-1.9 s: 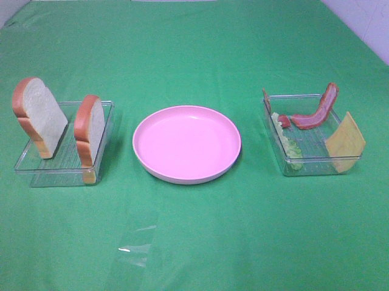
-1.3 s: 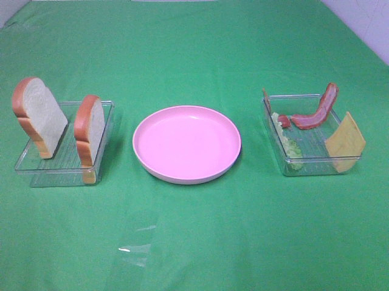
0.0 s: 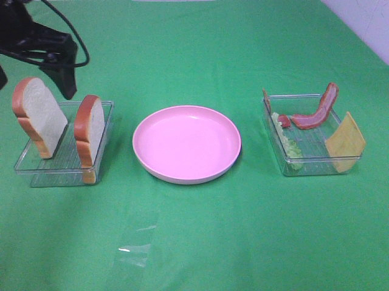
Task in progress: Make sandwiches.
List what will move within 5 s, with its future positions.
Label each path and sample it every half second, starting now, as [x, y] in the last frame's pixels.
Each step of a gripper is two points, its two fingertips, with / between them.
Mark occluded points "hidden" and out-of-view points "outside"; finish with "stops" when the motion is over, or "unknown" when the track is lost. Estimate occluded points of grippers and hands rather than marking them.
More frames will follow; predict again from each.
white bread slice: [90, 137] [90, 137] [90, 137] [87, 131] [81, 122] [76, 112] [114, 94] [160, 106] [188, 125] [196, 130] [187, 135]
left gripper: [0, 91]/[69, 99] [27, 111]/[81, 117] [55, 130]/[94, 135] [63, 130]/[94, 135] [59, 117]/[88, 123] [55, 104]/[81, 110] [95, 89]/[117, 92] [143, 104]/[163, 103] [173, 126]/[190, 121] [181, 133]/[200, 127] [164, 132]/[204, 120]

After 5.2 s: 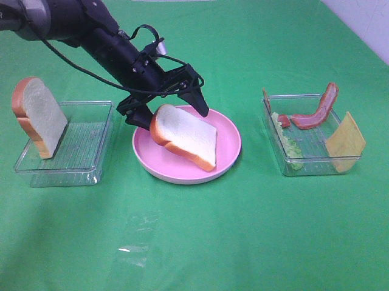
white bread slice: [184, 137] [180, 147] stops
left gripper: [158, 131]/[205, 116] [101, 90]/[153, 91] [0, 17]/[57, 21] [0, 24]/[4, 26] outside outside outside outside outside outside outside

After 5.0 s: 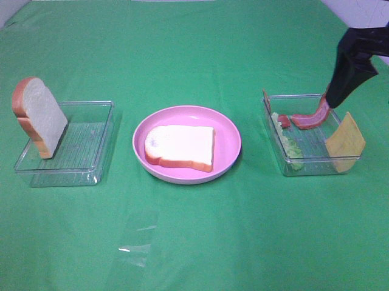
pale green lettuce leaf: [288, 142] [288, 142] [288, 142] [288, 142] [288, 142] [288, 142] [288, 142] [281, 123] [270, 93] [209, 69] [140, 104]
right gripper: [331, 107]/[388, 105] [257, 111]/[309, 109] [251, 132]/[297, 128] [257, 140]/[292, 136] [263, 139]/[288, 136] [268, 139]/[285, 136] [276, 138]/[281, 137] [278, 119]/[281, 118] [273, 85]/[276, 85] [215, 57]/[218, 60] [146, 91]/[148, 96]

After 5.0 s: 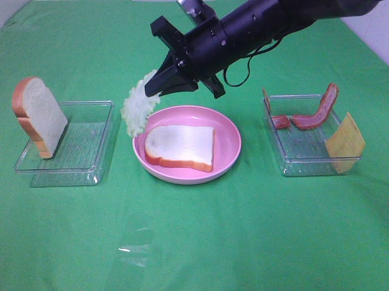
pale green lettuce leaf: [140, 104] [154, 127] [170, 141] [173, 146] [177, 147] stops
right gripper: [146, 91]/[148, 96] [157, 116]/[159, 120] [181, 132]/[184, 136] [176, 132]/[202, 135] [187, 95]/[239, 101] [227, 80]/[278, 80] [242, 84]/[289, 86] [241, 92]/[285, 94] [243, 100]/[281, 101] [254, 104]/[279, 103] [266, 104]/[269, 103]

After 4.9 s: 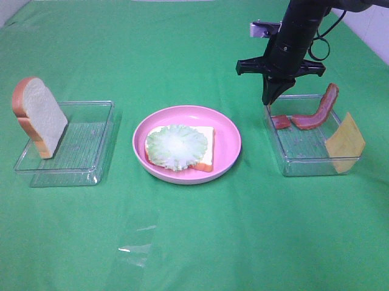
straight-edged bacon strip: [273, 113] [274, 107] [274, 46] [212, 59] [146, 87] [141, 111] [163, 126] [175, 135] [179, 138] stops
right gripper: [265, 104]/[268, 104] [269, 97]/[272, 96] [277, 29]/[280, 30] [218, 40]/[221, 44] [147, 70]/[150, 75] [139, 96]/[142, 101] [170, 110]/[173, 114] [180, 117]/[199, 123] [200, 89]/[244, 97] [251, 41]/[298, 46] [315, 49]/[364, 55]

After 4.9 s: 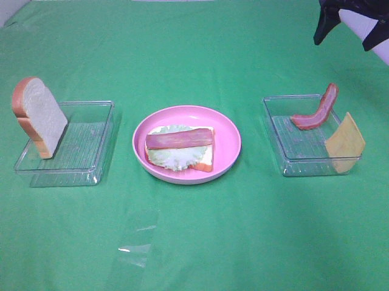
wavy bacon strip: [319, 112] [319, 112] [319, 112] [319, 112] [319, 112] [316, 109] [276, 76] [236, 44] [184, 31] [140, 90] [157, 131]
right gripper: [317, 44]/[366, 50] [308, 82]/[353, 87] [307, 94]/[348, 98] [319, 95]/[342, 97] [324, 96]/[335, 96] [325, 96]/[331, 96] outside outside outside [137, 63]/[141, 67] [164, 110]/[168, 112]

